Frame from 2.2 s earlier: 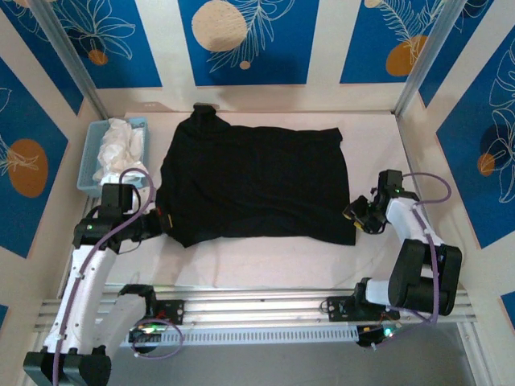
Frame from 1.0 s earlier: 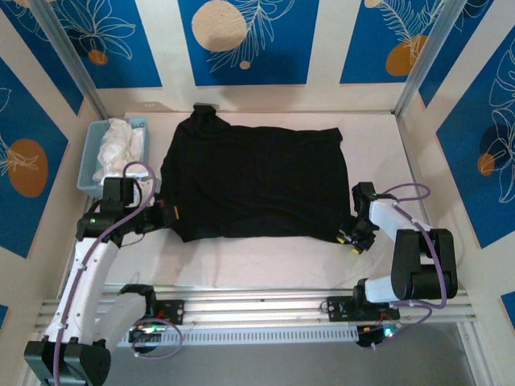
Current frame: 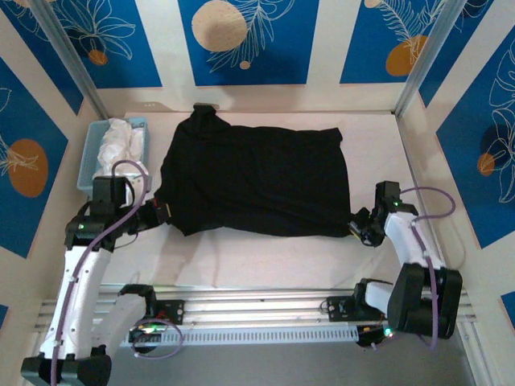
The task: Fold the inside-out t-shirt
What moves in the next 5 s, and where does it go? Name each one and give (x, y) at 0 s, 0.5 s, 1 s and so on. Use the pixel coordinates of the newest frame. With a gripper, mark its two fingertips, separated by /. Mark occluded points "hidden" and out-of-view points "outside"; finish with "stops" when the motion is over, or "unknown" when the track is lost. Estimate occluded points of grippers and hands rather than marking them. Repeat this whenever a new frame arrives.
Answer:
black t-shirt: (252, 179) (252, 178) (250, 177) (249, 173) (249, 170) (249, 170) (249, 170) (268, 181) (273, 184) stops
robot's left gripper: (167, 211)/(167, 211) (153, 225)/(153, 225) (163, 196)/(163, 196) (164, 174)/(164, 174) (172, 155)/(172, 155) (173, 147)/(182, 141) (177, 190)/(186, 182) (205, 216)/(215, 210) (191, 225)/(202, 218) (191, 227)/(201, 222) (191, 228)/(201, 222)
robot's right gripper: (355, 232)/(355, 232) (362, 223)/(362, 223) (349, 198)/(349, 198) (345, 185)/(345, 185) (344, 179)/(344, 179) (343, 166)/(350, 171) (328, 193)/(335, 197) (358, 205)/(363, 211) (256, 191)/(265, 186) (216, 216)/(223, 204) (221, 203)/(221, 203)

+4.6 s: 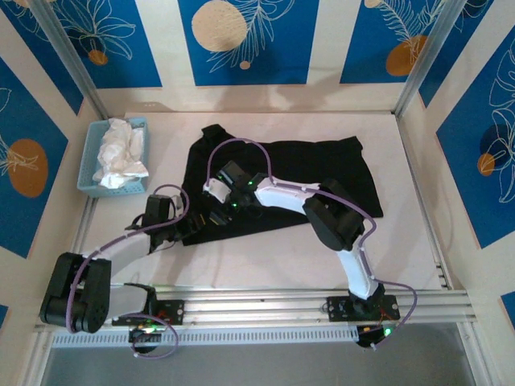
black t-shirt: (274, 185) (274, 185) (274, 185) (274, 185) (274, 185) (274, 185) (274, 185) (274, 185) (269, 195) (264, 205) (262, 209)
robot's left gripper: (191, 228)/(201, 222) (191, 228)/(201, 222) (190, 228)/(201, 221) (201, 200)/(215, 197) (209, 174)/(225, 177) (200, 169)/(212, 173) (172, 161)/(187, 163) (208, 204)/(222, 201) (196, 231)/(210, 227) (184, 199)/(201, 194) (190, 174)/(207, 170)
robot's right gripper: (215, 217)/(222, 206) (228, 194)/(228, 194) (274, 170)/(284, 171) (315, 192)/(329, 197) (313, 190)/(326, 194) (313, 191)/(326, 196) (320, 190)/(333, 195) (341, 191)/(353, 199) (336, 212)/(347, 221) (346, 182)/(358, 192) (350, 156)/(360, 163)

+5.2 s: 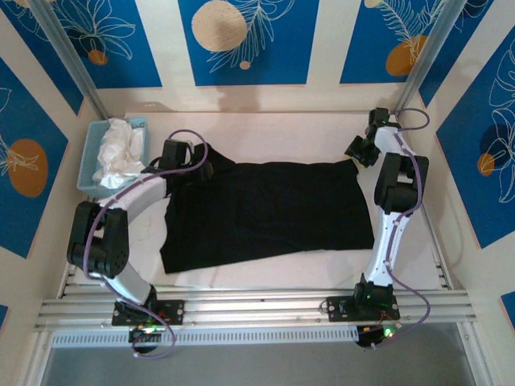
black t-shirt: (262, 209) (262, 209) (262, 209) (262, 209) (262, 209) (262, 209) (263, 207) (265, 213) (266, 219) (266, 223) (266, 224)
robot's left gripper: (190, 174)/(207, 170) (191, 170)/(208, 166) (192, 154)/(208, 151) (194, 157)/(204, 154) (194, 147)/(201, 145) (197, 148)/(198, 148) (190, 139)/(190, 139) (174, 172)/(174, 172) (178, 195)/(178, 195) (174, 213)/(174, 213) (174, 224)/(174, 224)
robot's right gripper: (349, 156)/(358, 162) (345, 161)/(348, 162) (345, 160)/(345, 160) (345, 160)/(345, 160) (345, 160)/(345, 160) (345, 159)/(345, 159) (353, 150)/(353, 150) (362, 160)/(362, 160) (365, 175)/(365, 175) (370, 192)/(370, 192) (364, 201)/(373, 208)

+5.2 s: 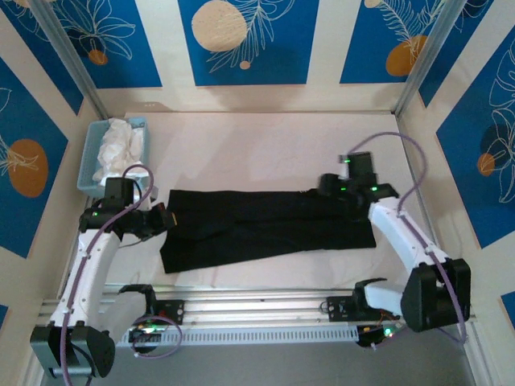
robot's right gripper: (325, 183)/(343, 186) (209, 239)/(225, 216) (190, 231)/(205, 208) (200, 214)/(211, 199) (217, 211)/(219, 207) (225, 220)/(225, 220) (221, 236)/(224, 233) (220, 236)/(225, 232) (213, 233)/(218, 229) (215, 229)/(215, 229) (215, 230)/(216, 229)

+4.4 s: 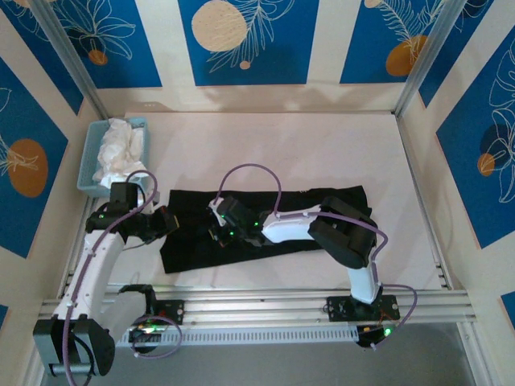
robot's left gripper: (176, 225)/(176, 225) (176, 225)/(176, 225) (176, 225)/(176, 225) (177, 225)/(177, 225) (177, 223)/(177, 223) (177, 223)/(177, 223) (170, 233)/(178, 228) (161, 225)/(177, 214) (166, 227)/(188, 216) (189, 226)/(200, 223) (195, 222)/(195, 221)
robot's right gripper: (214, 230)/(214, 230) (216, 229)/(216, 229) (212, 234)/(219, 229) (209, 231)/(217, 226) (212, 227)/(212, 227) (220, 233)/(220, 233) (233, 251)/(234, 251) (234, 241)/(244, 237) (234, 234)/(247, 229) (237, 235)/(250, 230) (239, 233)/(251, 228)

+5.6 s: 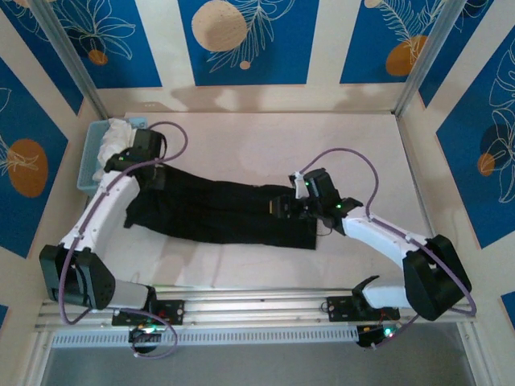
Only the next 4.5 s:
black t-shirt: (220, 210) (198, 208) (219, 211) (219, 211) (219, 211) (219, 211) (229, 212) (238, 213) stops
robot's left gripper: (146, 178)/(147, 178) (152, 172)/(153, 172) (249, 196)/(265, 197) (215, 218)/(233, 219) (214, 247)/(231, 249) (225, 244)/(225, 244) (238, 226)/(238, 226) (269, 231)/(279, 234) (235, 209)/(252, 213) (213, 222)/(231, 222)
robot's right gripper: (272, 206)/(285, 205) (281, 206)/(295, 206) (289, 204)/(303, 204) (260, 195)/(273, 196) (251, 195)/(259, 196) (255, 196)/(255, 196) (252, 184)/(252, 184) (264, 175)/(269, 177) (278, 194)/(290, 196) (265, 222)/(269, 221)

